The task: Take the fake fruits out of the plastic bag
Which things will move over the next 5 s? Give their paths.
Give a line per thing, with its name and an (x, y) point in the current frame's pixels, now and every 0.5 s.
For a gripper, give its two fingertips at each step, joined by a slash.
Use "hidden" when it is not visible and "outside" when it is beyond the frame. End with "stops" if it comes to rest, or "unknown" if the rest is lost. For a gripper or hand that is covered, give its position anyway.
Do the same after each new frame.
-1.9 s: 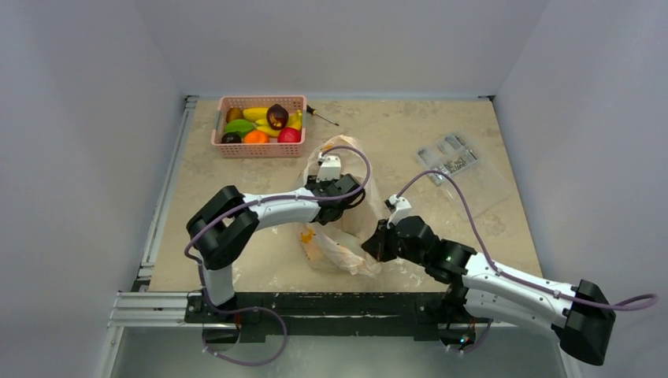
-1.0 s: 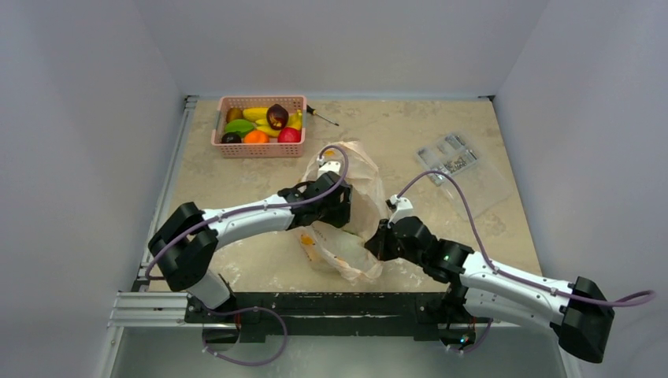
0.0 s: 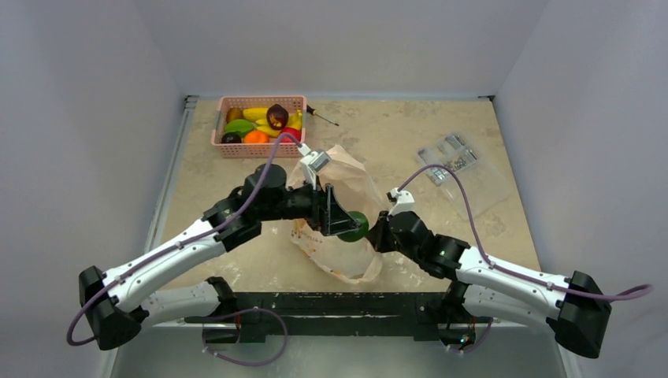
translucent plastic bag: (337, 215) (336, 213) (335, 213) (335, 213) (338, 210) (340, 206) (337, 205) (330, 201) (333, 216) (336, 222) (347, 224)
dark green fake avocado: (353, 226) (285, 160) hidden hidden hidden (252, 113) stops
orange-yellow fake mango: hidden hidden hidden hidden hidden hidden hidden (323, 213) (348, 210) (351, 210) (356, 215)
small green fake watermelon: hidden hidden hidden hidden hidden hidden hidden (342, 204) (329, 198) (329, 198) hidden
robot's left gripper: (348, 215)/(360, 224) (277, 154)/(298, 158) (226, 142)/(251, 132) (234, 118)/(254, 108) (238, 111)/(254, 100) (234, 117)/(255, 100) (248, 139)/(265, 120) (268, 201)/(281, 189) (264, 211)/(277, 208) (298, 231)/(315, 237) (340, 244)/(360, 256)
robot's right gripper: (366, 234)/(367, 234) (366, 233)/(367, 233) (366, 233)/(367, 233) (368, 230)/(369, 230) (372, 225)/(373, 225) (371, 224)/(373, 224) (370, 220)/(371, 220) (358, 193)/(360, 193) (355, 206)/(356, 205) (351, 220)/(371, 214) (372, 231)/(395, 229)

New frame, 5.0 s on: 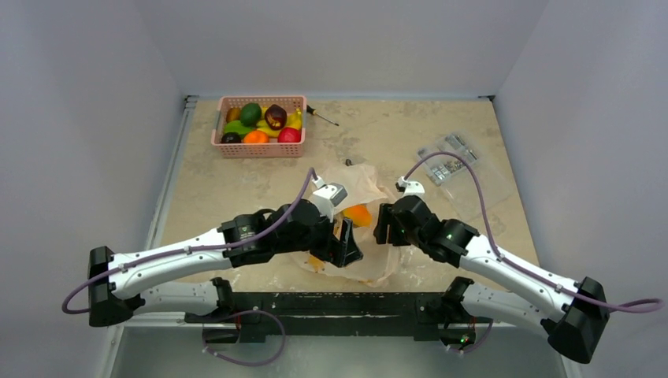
orange-yellow fake mango: (356, 215) (359, 218) (359, 217) (359, 217) (361, 216) (361, 211) (361, 208) (351, 210) (323, 212) (278, 198) (260, 180)
robot's left gripper: (341, 244)/(362, 255) (342, 237)/(362, 242) (346, 219)/(363, 216) (350, 215)/(367, 210) (349, 218)/(371, 211) (346, 216)/(362, 214) (346, 211)/(363, 211) (363, 234)/(375, 236) (344, 241)/(352, 250) (267, 199)/(286, 201) (254, 181)/(271, 174)
robot's right gripper: (376, 231)/(394, 231) (380, 240)/(381, 240) (378, 240)/(379, 240) (377, 240)/(379, 240) (377, 239)/(379, 239) (377, 238)/(378, 238) (374, 235)/(376, 235) (378, 229)/(379, 229) (377, 218)/(379, 218) (379, 217)/(380, 217) (377, 212)/(378, 212)

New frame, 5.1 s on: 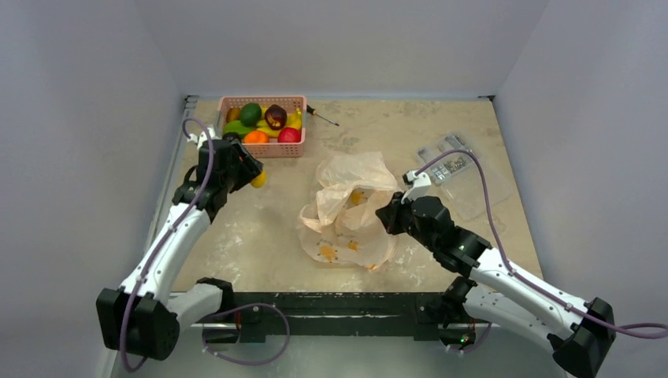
orange-yellow fake mango: (256, 174) (246, 131) stops
robot's left gripper: (246, 175)/(260, 165) (239, 135)/(250, 122) (243, 138)/(252, 124) (237, 143)/(253, 119) (268, 185)/(288, 169) (309, 246)/(329, 246) (354, 239)/(369, 243) (360, 220)/(364, 220) (344, 198)/(350, 197) (336, 188)/(354, 185) (322, 186)/(347, 183)
robot's right gripper: (377, 211)/(378, 210) (377, 210)/(378, 210) (379, 208)/(380, 208) (379, 208)/(381, 208) (384, 213)/(385, 213) (387, 228)/(393, 228) (384, 231)/(389, 231) (382, 233)/(384, 233) (375, 234)/(376, 234) stops

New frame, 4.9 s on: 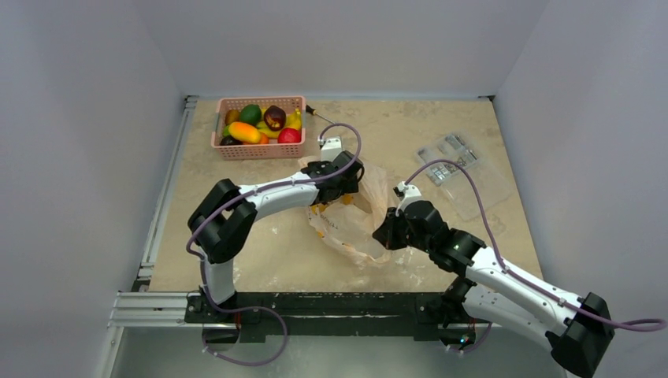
translucent plastic bag: (347, 211) (345, 209) (344, 202) (345, 200) (343, 205) (340, 218) (337, 217) (324, 225) (321, 226) (323, 217) (325, 205)
small green fake watermelon: hidden hidden hidden hidden (339, 192) (340, 204) (323, 185) (286, 144) (269, 118) (257, 116) (260, 118)
robot's left gripper: (324, 186)/(348, 183) (314, 185)/(343, 182) (316, 172)/(341, 168) (317, 175)/(335, 173) (326, 192)/(344, 191) (337, 212)/(350, 213) (326, 206)/(337, 213) (271, 145)/(291, 145) (258, 120)/(275, 113) (239, 118)/(264, 106) (233, 121)/(259, 107)
robot's right gripper: (373, 234)/(375, 234) (373, 234)/(375, 234) (373, 234)/(375, 234) (373, 234)/(374, 234) (373, 235)/(374, 234) (371, 235)/(372, 235) (378, 231)/(379, 231) (372, 256)/(373, 255) (366, 235)/(368, 235) (368, 230)/(370, 230) (357, 196)/(382, 194)

